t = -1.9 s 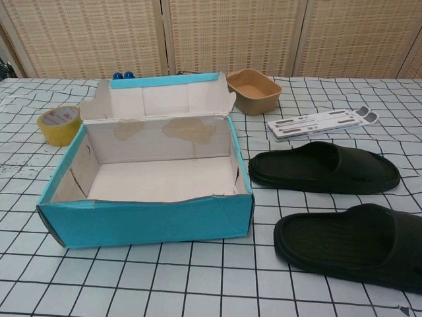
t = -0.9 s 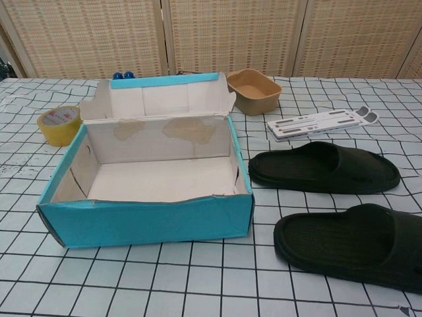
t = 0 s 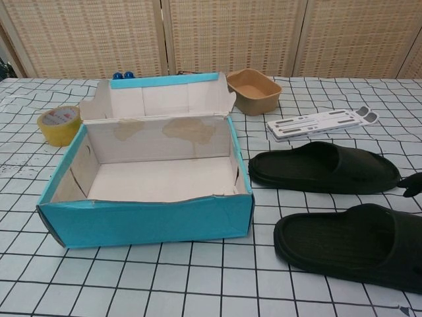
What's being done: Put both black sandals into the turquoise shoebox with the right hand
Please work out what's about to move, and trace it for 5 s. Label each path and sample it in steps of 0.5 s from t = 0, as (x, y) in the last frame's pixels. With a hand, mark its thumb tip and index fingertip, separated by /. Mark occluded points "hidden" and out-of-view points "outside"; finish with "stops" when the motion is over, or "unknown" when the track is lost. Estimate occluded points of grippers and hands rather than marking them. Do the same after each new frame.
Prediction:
black sandal: (363, 247) (362, 250) (361, 249) (366, 214) (318, 151) (231, 127) (177, 159) (171, 168) (152, 164) (155, 179) (156, 188)
turquoise shoebox: (149, 165) (149, 165) (149, 165) (149, 165) (149, 165) (149, 165) (143, 164) (139, 163) (138, 163) (141, 165) (141, 172)
right robot hand: (419, 265)/(398, 184) (415, 273)/(377, 205) (411, 272)/(375, 209) (413, 243)/(392, 176) (371, 186)/(342, 110) (288, 157)/(249, 84) (215, 187)/(190, 124) (182, 195)/(172, 135) (158, 189)/(154, 129) (184, 195)/(167, 150) (195, 193)/(161, 127)

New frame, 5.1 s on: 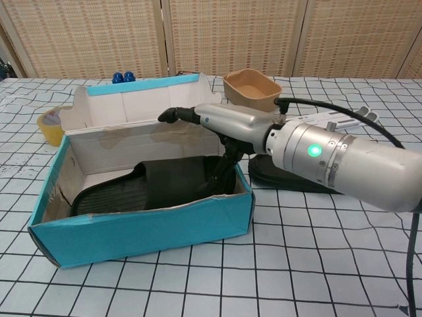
black sandal: (324, 169) (324, 169) (324, 169) (323, 170) (316, 168) (315, 168) (313, 162) (303, 127) (262, 91) (163, 109) (136, 125)
right robot hand: (196, 192)/(158, 120) (259, 158)/(222, 94) (373, 168)/(333, 121) (368, 187)/(331, 147) (359, 185)/(324, 145) (357, 186)/(320, 139) (353, 185)/(319, 137) (344, 154)/(321, 104) (314, 122)/(285, 60) (223, 135)/(188, 74) (189, 146)/(153, 93)

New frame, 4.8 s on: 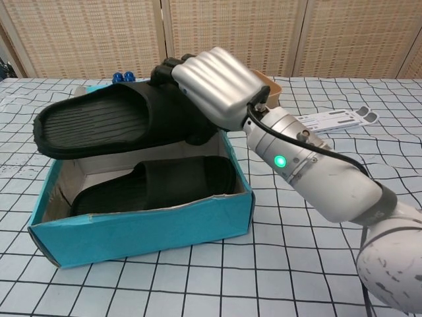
black sandal: (156, 190) (157, 190) (142, 205) (138, 212) (155, 198) (160, 199) (148, 225) (145, 225) (142, 225) (141, 225) (141, 230)
black sandal: (129, 119) (146, 133) (132, 145) (129, 152) (151, 147) (157, 139) (133, 140) (131, 155) (128, 158) (126, 161) (127, 166)
turquoise shoebox: (140, 173) (142, 172) (127, 186) (122, 191) (140, 180) (147, 178) (133, 195) (131, 192) (127, 193) (126, 192) (127, 196)
yellow tape roll: (60, 126) (60, 126) (53, 128) (49, 130) stops
right robot hand: (188, 141)/(151, 83) (190, 153)/(157, 107) (178, 166)/(144, 116) (180, 175)/(145, 125) (204, 170)/(169, 124) (210, 163)/(174, 111) (187, 171)/(146, 107) (179, 191)/(137, 126) (155, 185)/(122, 123) (144, 188)/(119, 137) (142, 195)/(121, 152)

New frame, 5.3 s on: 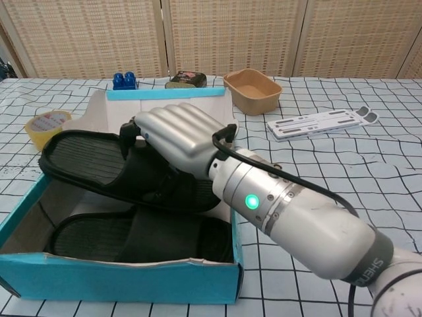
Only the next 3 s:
black sandal: (140, 238) (144, 257) (157, 262) (163, 260) (167, 252) stops
black sandal: (130, 171) (135, 194) (155, 208) (163, 203) (169, 194) stops
turquoise shoebox: (129, 201) (131, 216) (142, 218) (150, 214) (156, 207) stops
right robot hand: (144, 198)/(125, 157) (156, 223)/(136, 180) (174, 237)/(151, 196) (181, 222)/(149, 172) (186, 200)/(150, 147) (280, 187)/(257, 138) (421, 178)/(407, 122)

